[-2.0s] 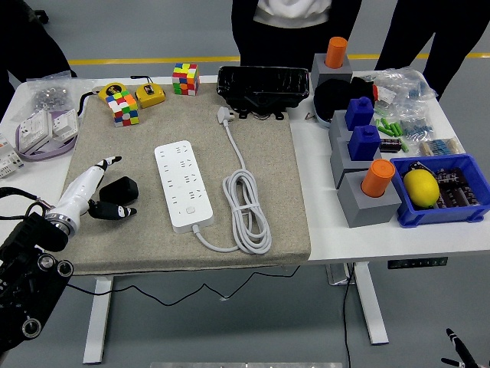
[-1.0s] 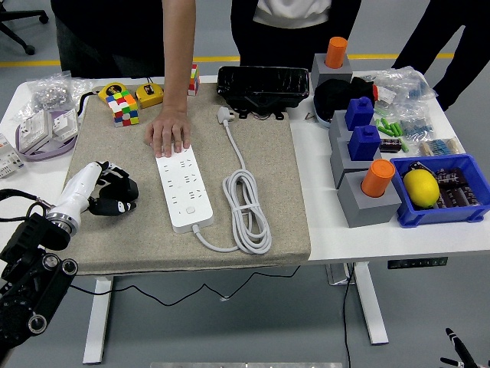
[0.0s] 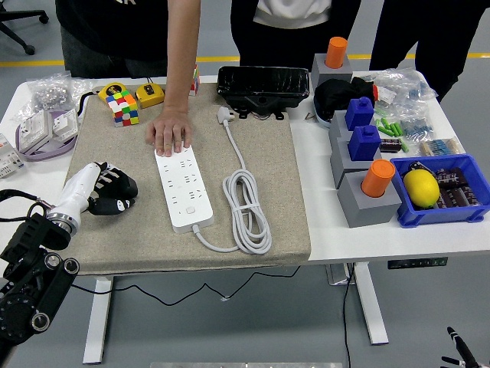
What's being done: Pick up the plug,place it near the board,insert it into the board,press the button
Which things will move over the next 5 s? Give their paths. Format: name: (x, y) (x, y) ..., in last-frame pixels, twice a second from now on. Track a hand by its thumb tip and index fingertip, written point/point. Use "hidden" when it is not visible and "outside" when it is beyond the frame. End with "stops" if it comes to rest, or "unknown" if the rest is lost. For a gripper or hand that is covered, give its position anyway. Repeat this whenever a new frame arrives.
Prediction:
black power adapter plug: (119, 189) (123, 182) (139, 173) (158, 173) (158, 175) (157, 177) (156, 178) (155, 180) stops
left robot hand: (133, 201)/(127, 177) (138, 194)/(131, 169) (153, 186)/(147, 159) (172, 186)/(165, 158) (172, 188)/(167, 159) (171, 190)/(166, 161) (170, 191)/(164, 162) (169, 192)/(164, 164) (170, 194)/(165, 165) (172, 195)/(168, 165) (177, 194)/(172, 160)

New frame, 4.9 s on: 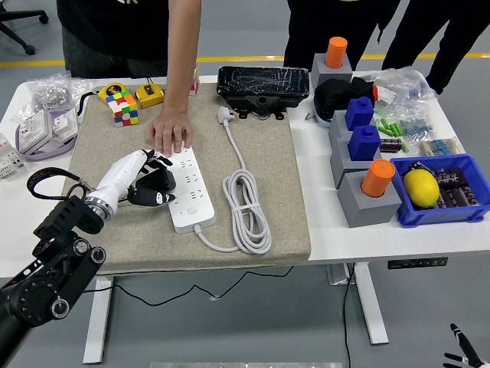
left robot hand: (174, 197)/(171, 163) (190, 183)/(176, 148) (143, 112)/(121, 88) (163, 152)/(134, 135) (183, 186)/(150, 170) (189, 194)/(165, 182) (200, 191)/(170, 178) (214, 192)/(184, 173) (220, 192)/(190, 172) (226, 195)/(196, 174) (222, 191)/(193, 172)

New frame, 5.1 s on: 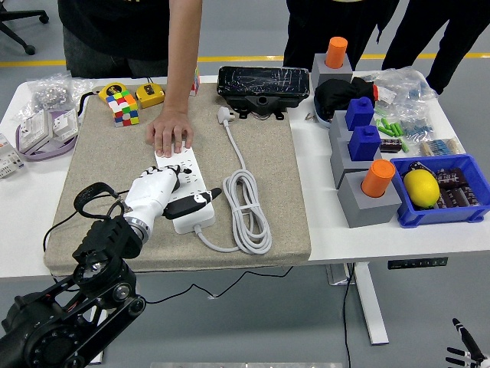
left robot hand: (220, 190)/(191, 171) (230, 154)/(204, 131) (195, 199)/(195, 181) (186, 231)/(196, 203) (183, 236)/(192, 204) (185, 235)/(191, 220) (185, 230)/(193, 214) (184, 225)/(193, 208) stops
human hand on the left: outside outside (86, 71)/(85, 78) (171, 44)/(183, 59) (177, 6)/(195, 30) (180, 2)/(199, 18) outside outside outside outside outside

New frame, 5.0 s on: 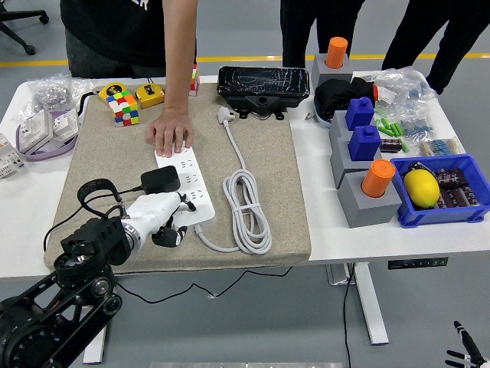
left robot hand: (185, 228)/(194, 210) (196, 176)/(204, 157) (200, 155)/(183, 108) (196, 165)/(163, 101) (188, 161)/(151, 99) (156, 136)/(101, 79) (122, 114)/(67, 65) (158, 151)/(120, 110) (181, 185)/(181, 164) (183, 212)/(193, 202) (182, 219)/(192, 205)
human hand on the left: outside outside (169, 167)/(177, 191) (173, 166)/(183, 188) (174, 166)/(184, 187) (172, 162)/(184, 185) (143, 143)/(142, 158) outside outside outside outside

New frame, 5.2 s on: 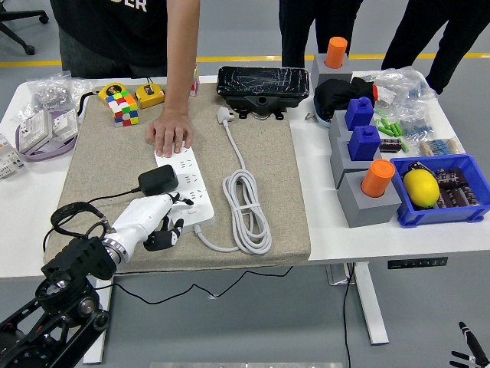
left robot hand: (181, 220)/(192, 203) (182, 222)/(192, 209) (182, 223)/(192, 212) (184, 221)/(194, 210) (183, 223)/(194, 211) (184, 216)/(195, 203) (185, 208)/(196, 192) (187, 179)/(194, 155) (188, 202)/(184, 147) (183, 198)/(174, 147) (180, 198)/(170, 155)

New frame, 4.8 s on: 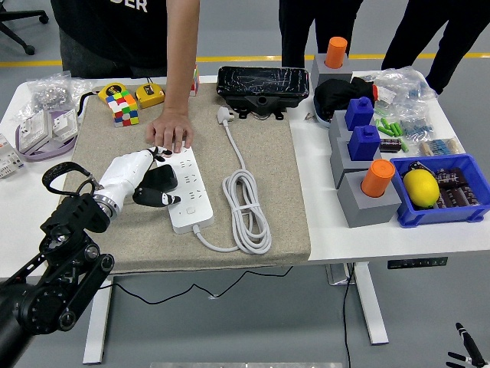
black power adapter plug: (158, 180) (158, 180) (158, 180) (158, 180) (157, 180) (153, 175) (142, 158) (119, 164) (112, 181) (116, 191) (115, 195)
left robot hand: (180, 199)/(171, 153) (179, 195)/(170, 158) (177, 196)/(162, 166) (175, 190)/(162, 166) (175, 190)/(162, 165) (172, 183)/(157, 158) (161, 164)/(147, 139) (138, 168)/(125, 145) (132, 187)/(121, 164) (135, 196)/(127, 174) (139, 198)/(128, 172)
human hand on the right: (149, 142)/(159, 155) (149, 142)/(159, 155) (149, 142)/(159, 155) (149, 142)/(159, 155) (149, 142)/(159, 155) (149, 142)/(159, 154) (149, 142)/(159, 155) (150, 140)/(159, 154) (160, 70)/(168, 77) (150, 17)/(154, 21) (146, 21)/(149, 30)

